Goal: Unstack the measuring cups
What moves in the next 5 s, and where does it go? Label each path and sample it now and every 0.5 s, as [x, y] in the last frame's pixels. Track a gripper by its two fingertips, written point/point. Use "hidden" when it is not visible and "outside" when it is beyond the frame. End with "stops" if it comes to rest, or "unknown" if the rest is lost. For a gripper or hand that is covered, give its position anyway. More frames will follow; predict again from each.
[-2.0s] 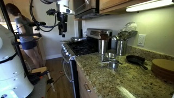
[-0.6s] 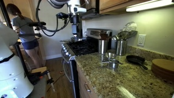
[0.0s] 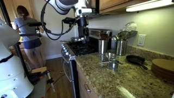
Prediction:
gripper: [85, 43]/[88, 41] [85, 44]/[88, 42] [89, 48]/[94, 45] [101, 53]/[106, 50] [110, 57]/[116, 54] [115, 59]/[121, 56] [117, 64]/[123, 62] [118, 66]/[124, 64] [120, 67]/[123, 66] [120, 67]/[122, 67] [122, 67]/[123, 67]

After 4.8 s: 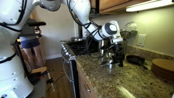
small steel measuring cup: [112, 62] [114, 62] [117, 64] [119, 66] [120, 66] [119, 66] [119, 66] [120, 66] [120, 68] stops
medium steel measuring cup: [110, 63] [112, 64] [115, 66] [117, 68] stops
large steel measuring cup: [111, 65] [112, 66] [115, 68] [118, 69] stops
metal bowl of lemons: hidden hidden hidden [28, 40] [32, 42] [32, 43] [33, 43] [34, 43] [34, 43] [34, 42] [32, 41]
gripper: [121, 67]/[122, 67] [124, 68]/[124, 68] [126, 67]/[127, 67] [127, 64]/[128, 63] [126, 63]/[126, 63] [125, 62]/[125, 62] [125, 62]/[125, 61] [124, 58]/[125, 57] [119, 58]/[123, 57] [116, 58]/[124, 57] [116, 61]/[125, 61]

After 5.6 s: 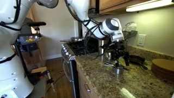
small steel measuring cup: [120, 68] [120, 68] [120, 68] [121, 67] [122, 65] [124, 65] [122, 66] [118, 68] [113, 70] [108, 71] [107, 72]
metal bowl of lemons: [30, 40] [27, 41] [26, 48] [28, 56] [26, 57] [24, 55] hidden hidden hidden hidden hidden
gripper: [118, 67]/[127, 66] [123, 68]/[132, 67] [124, 71]/[132, 69] [128, 72]/[132, 71] [130, 72]/[132, 71] [133, 71]/[134, 71] [134, 72]/[135, 72] [127, 77]/[128, 77] [120, 81]/[121, 81] [116, 82]/[117, 82] [115, 82]/[116, 82]

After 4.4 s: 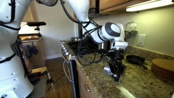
small steel measuring cup: [108, 71] [107, 72] [107, 72] [106, 73] [106, 74] [106, 76] [106, 77] stops
gripper: [117, 82]/[118, 82] [115, 82]/[116, 82] [115, 82]/[115, 82] [113, 82]/[114, 82] [113, 81]/[113, 81] [112, 81]/[114, 81] [112, 78]/[117, 78] [113, 69]/[120, 69] [112, 64]/[118, 62] [111, 61]/[116, 59] [109, 62]/[114, 60]

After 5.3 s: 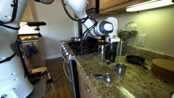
medium steel measuring cup: [120, 67] [120, 67] [120, 68] [121, 68] [121, 68] [121, 68] [121, 68] [121, 68] [122, 68] [123, 66] [123, 65]
large steel measuring cup: [120, 69] [120, 69] [121, 70] [121, 70] [122, 70] [122, 70] [122, 70] [122, 70] [123, 70] [124, 69] [124, 69]
gripper: [109, 64]/[114, 62] [111, 66]/[114, 64] [112, 66]/[113, 65] [112, 66]/[114, 65] [114, 66]/[115, 65] [113, 65]/[116, 63] [114, 65]/[116, 63] [114, 65]/[116, 64] [115, 64]/[116, 63] [116, 63]/[116, 63] [116, 62]/[117, 62]

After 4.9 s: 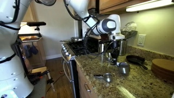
medium steel measuring cup: [123, 66] [125, 61] [118, 59] [111, 59] [105, 60] [100, 63] [99, 64] [98, 64] [99, 64] [96, 63] [98, 62]
gripper: [116, 63]/[116, 62] [118, 59]/[118, 59] [113, 57]/[113, 56] [106, 56]/[106, 56] [100, 57]/[100, 57] [96, 60]/[96, 60] [93, 61]/[93, 61] [93, 62]/[93, 62] [94, 63]/[94, 63] [95, 63]/[94, 64] [98, 60]/[97, 60]

